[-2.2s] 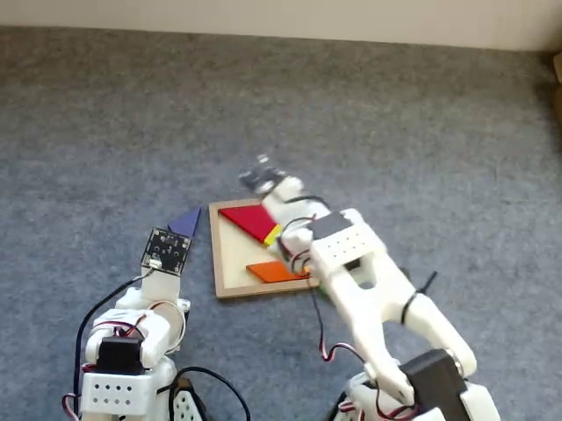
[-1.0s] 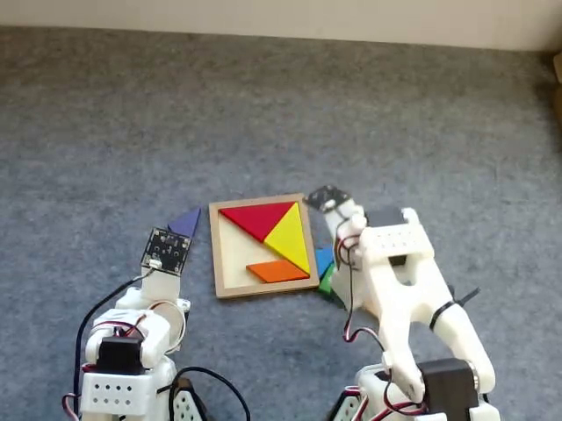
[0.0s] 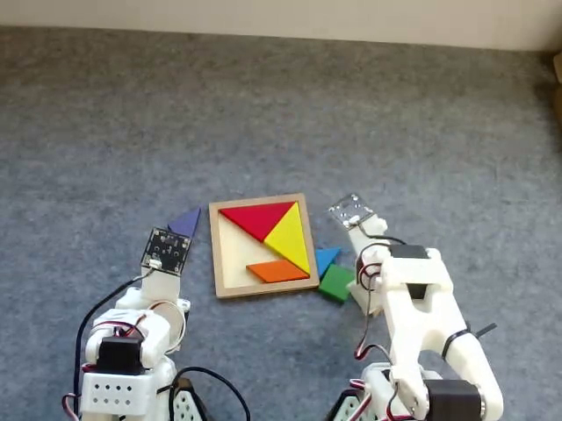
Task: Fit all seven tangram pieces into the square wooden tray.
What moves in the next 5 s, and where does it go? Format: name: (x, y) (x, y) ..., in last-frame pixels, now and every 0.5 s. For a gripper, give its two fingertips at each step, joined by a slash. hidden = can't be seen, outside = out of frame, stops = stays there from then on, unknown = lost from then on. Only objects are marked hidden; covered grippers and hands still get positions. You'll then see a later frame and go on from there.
small tan triangle: (371, 306) (374, 311) hidden hidden hidden hidden hidden hidden hidden (268, 245) (267, 245)
right gripper: (369, 312)/(389, 297) (369, 316)/(388, 301) (372, 313)/(388, 303) (374, 303)/(387, 297) (373, 284)/(386, 278) (324, 267)/(334, 258) (281, 260)/(288, 248) (272, 262)/(278, 250) (271, 253)/(278, 243) stops

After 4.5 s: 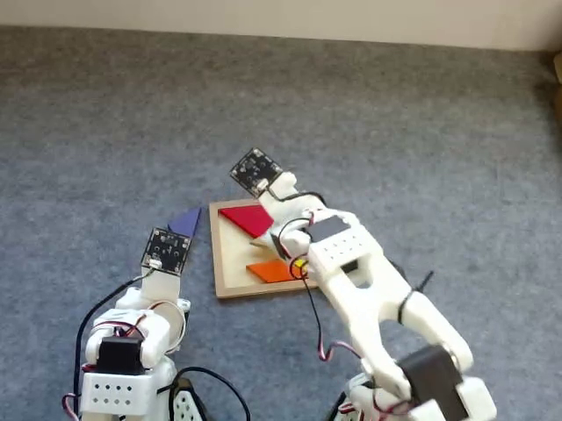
small tan triangle: (268, 245) (267, 245) (264, 249) (258, 256) (256, 257) (257, 257) (266, 255) stops
right gripper: (271, 248)/(280, 239) (271, 250)/(280, 240) (272, 254)/(282, 244) (274, 257)/(284, 247) (266, 260)/(273, 253) (253, 269)/(259, 262) (268, 265)/(274, 258) (298, 253)/(306, 246) (328, 276)/(342, 268) (328, 280)/(346, 269) (328, 285)/(349, 270)

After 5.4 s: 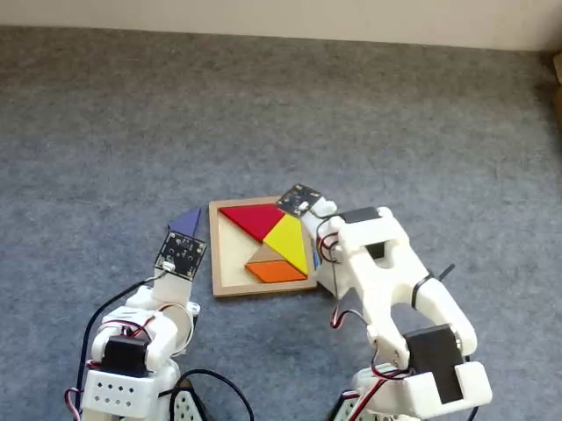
green square: hidden hidden hidden hidden (245, 245) (242, 248) (240, 249) (239, 243) (232, 229) (234, 237) (234, 243)
right gripper: (328, 289)/(352, 271) (330, 282)/(351, 264) (312, 275)/(333, 256) (273, 265)/(293, 246) (240, 259)/(259, 239) (236, 263)/(254, 242) (235, 263)/(252, 242) (234, 258)/(252, 237) (228, 242)/(248, 222) (233, 240)/(252, 221) (233, 242)/(247, 228)

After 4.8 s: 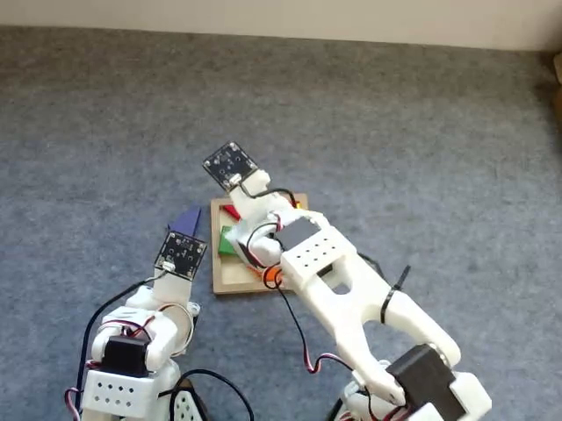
square wooden tray: (263, 244) (263, 244) (263, 244) (263, 244) (263, 244) (264, 245) (264, 245) (264, 245) (272, 246) (298, 247) (299, 247)
large red triangle: (261, 217) (261, 217) (261, 217) (261, 217) (261, 217) (263, 218) (263, 218) (263, 218) (271, 218) (300, 220) (302, 220)
large yellow triangle: (291, 239) (291, 239) (291, 239) (291, 239) (291, 239) (292, 239) (292, 239) (292, 239) (300, 241) (326, 247) (327, 248)
orange parallelogram: (276, 269) (276, 269) (276, 269) (276, 269) (276, 269) (277, 270) (277, 270) (277, 270) (284, 272) (307, 275) (308, 275)
green square: (234, 241) (234, 245) (235, 244) (235, 244) (235, 245) (238, 245) (238, 245) hidden hidden (275, 243) hidden
right gripper: (236, 239)/(255, 221) (229, 246)/(236, 239) (248, 249)/(254, 243) (251, 231)/(257, 225) (238, 245)/(244, 239) (254, 258)/(259, 252) (243, 232)/(249, 226) (225, 246)/(231, 240) (234, 246)/(240, 239) (259, 233)/(265, 228) (264, 248)/(269, 242)

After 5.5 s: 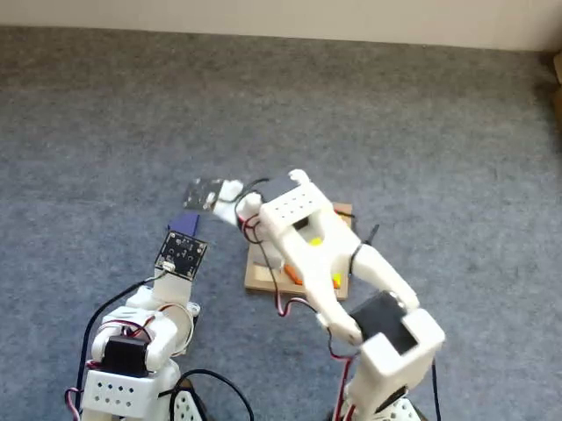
green square: hidden hidden hidden (281, 239) (283, 234) (285, 233) (287, 234) (287, 229) (289, 234) stops
right gripper: (270, 262)/(273, 255) (261, 262)/(263, 255) (261, 254)/(263, 247) (268, 251)/(271, 244) (269, 240)/(274, 234) (270, 237)/(275, 230) (270, 237)/(277, 231) (271, 229)/(281, 224) (273, 235)/(284, 228) (275, 240)/(284, 233) (276, 230)/(284, 225)

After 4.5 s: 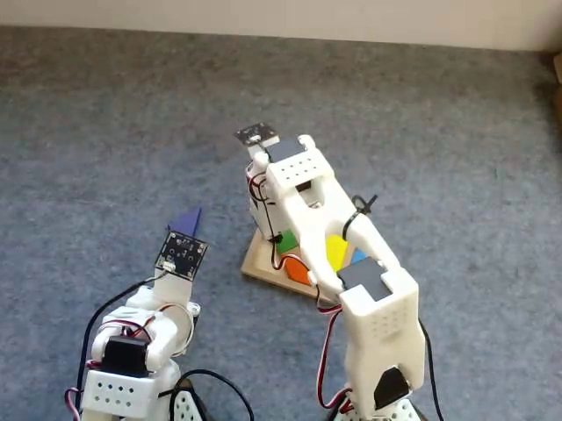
small light blue triangle: (359, 261) (359, 261) (359, 261) (359, 261) (361, 258) (359, 261) (359, 261) (359, 263) (359, 272) (358, 289) (357, 296)
right gripper: (275, 240)/(284, 233) (276, 230)/(284, 225) (279, 239)/(287, 234) (284, 247)/(292, 243) (299, 244)/(306, 240) (331, 197)/(339, 195) (357, 213)/(367, 210) (355, 256)/(370, 245) (353, 276)/(371, 258) (352, 288)/(369, 270) (355, 298)/(366, 281)

